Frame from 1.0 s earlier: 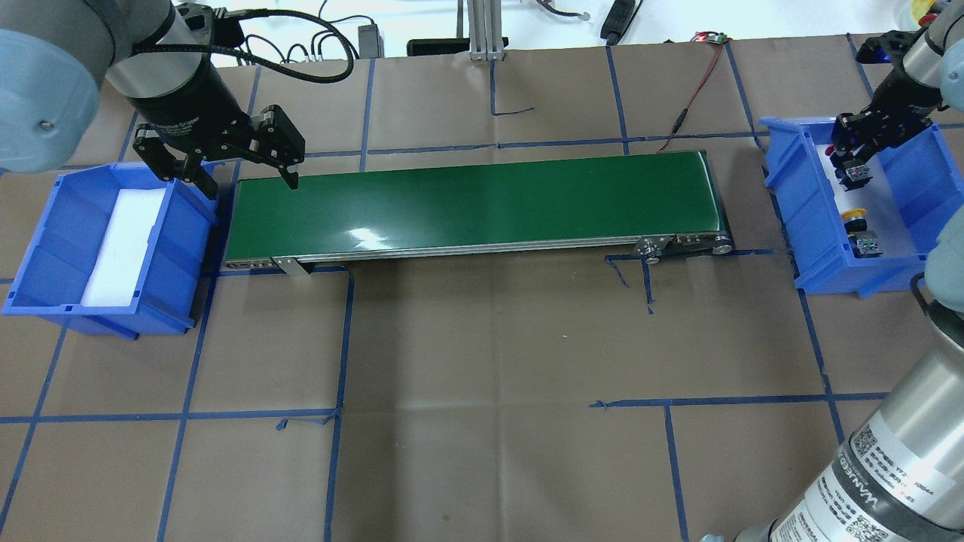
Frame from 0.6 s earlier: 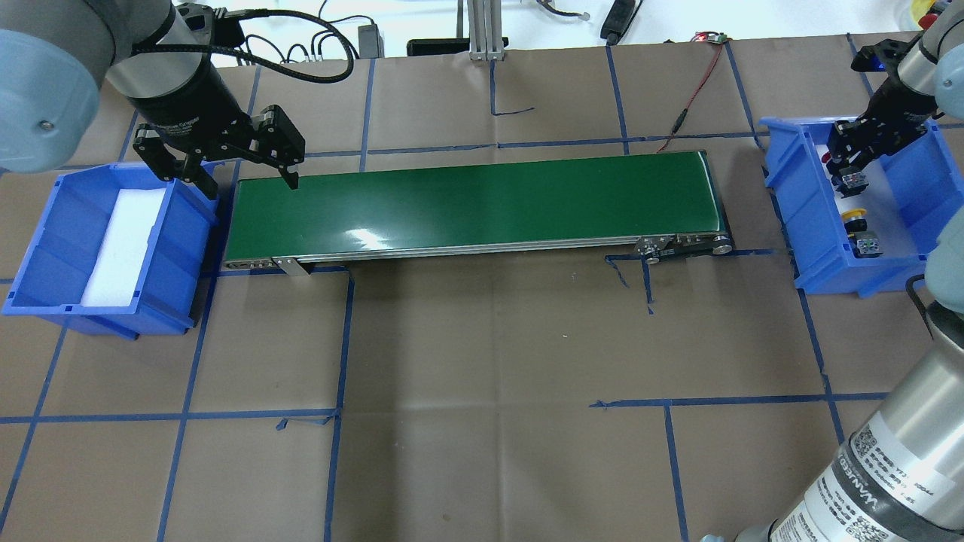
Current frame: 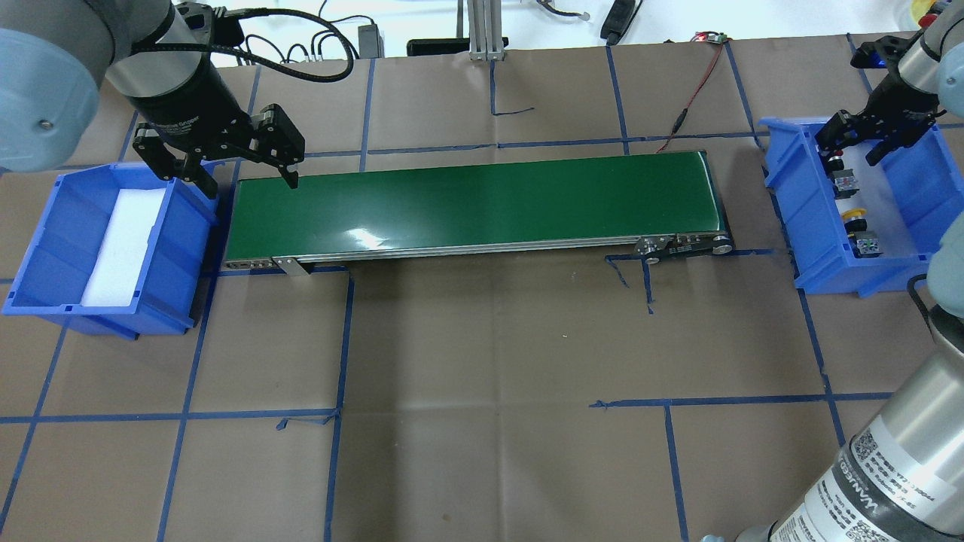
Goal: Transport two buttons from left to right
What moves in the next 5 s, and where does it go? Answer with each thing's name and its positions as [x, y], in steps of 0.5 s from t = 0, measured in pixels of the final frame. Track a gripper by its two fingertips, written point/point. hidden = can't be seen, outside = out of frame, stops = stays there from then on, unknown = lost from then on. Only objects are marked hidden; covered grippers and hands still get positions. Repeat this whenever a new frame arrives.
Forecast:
robot's right gripper: [825, 160]/[872, 159] [859, 119]/[917, 115] [884, 93]/[955, 91] [775, 101]/[857, 105] [723, 149]/[806, 154] [681, 175]/[763, 176] [674, 185]/[755, 183] [672, 182]/[752, 180] stops

